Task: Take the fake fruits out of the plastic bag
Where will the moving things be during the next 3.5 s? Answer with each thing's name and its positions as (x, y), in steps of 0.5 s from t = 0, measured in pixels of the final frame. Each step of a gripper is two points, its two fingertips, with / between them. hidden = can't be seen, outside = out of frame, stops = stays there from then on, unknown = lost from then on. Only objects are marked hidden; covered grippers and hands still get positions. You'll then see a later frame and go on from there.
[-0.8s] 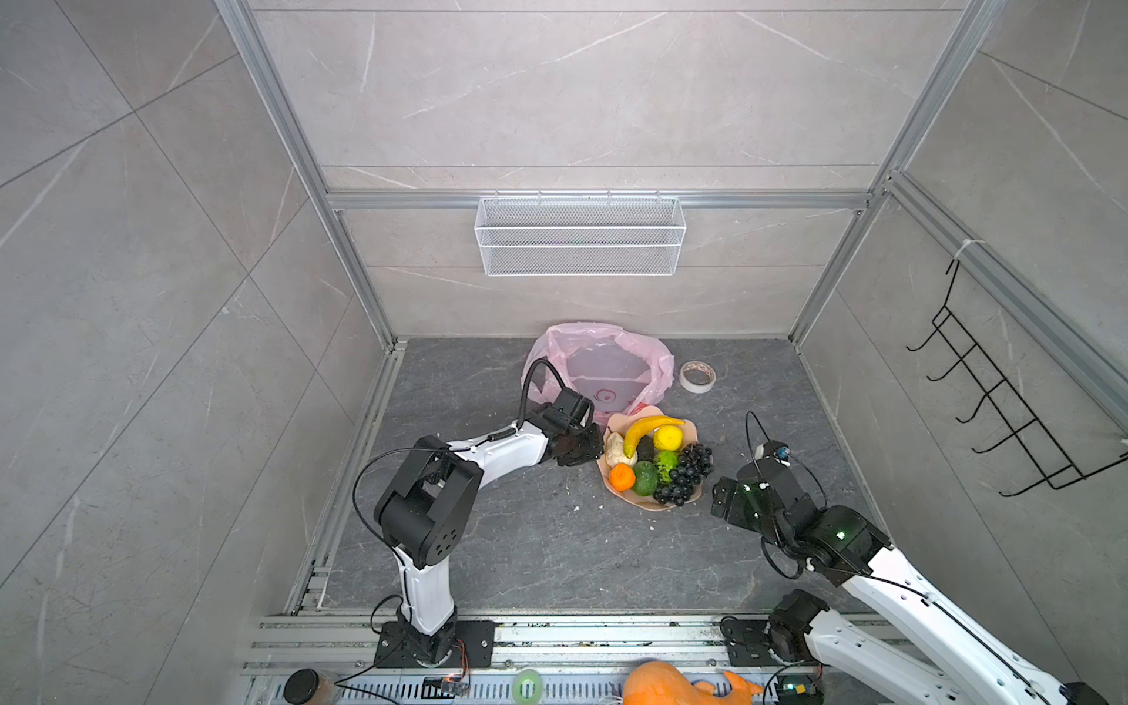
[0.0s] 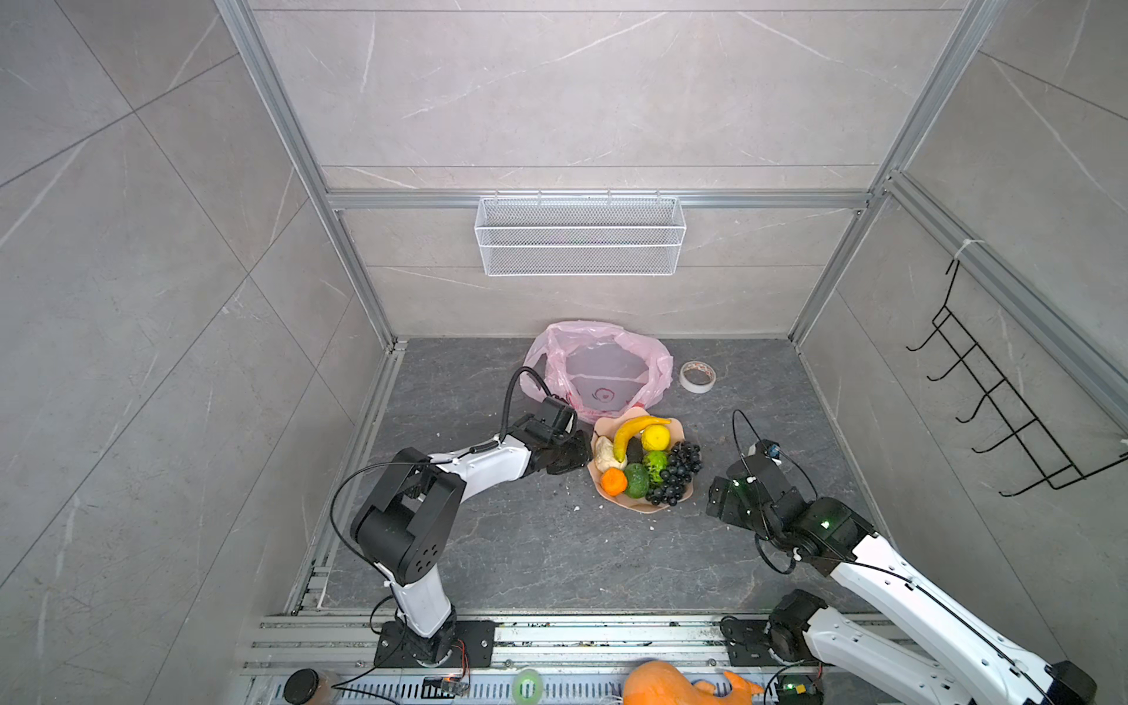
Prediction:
peach bowl of fake fruits: (641, 462) (609, 465) (583, 467) stops
left gripper: (594, 451)/(590, 458) (561, 461)/(557, 468) (531, 466)/(528, 474) (511, 453)/(509, 465) (474, 441)/(470, 451) (462, 460)/(460, 469) (472, 460)/(472, 469) (472, 460)/(472, 469)
right gripper: (712, 488)/(708, 506) (710, 486)/(707, 505) (713, 481)/(710, 500) (735, 462)/(730, 480) (737, 451)/(733, 467) (714, 451)/(712, 465) stops

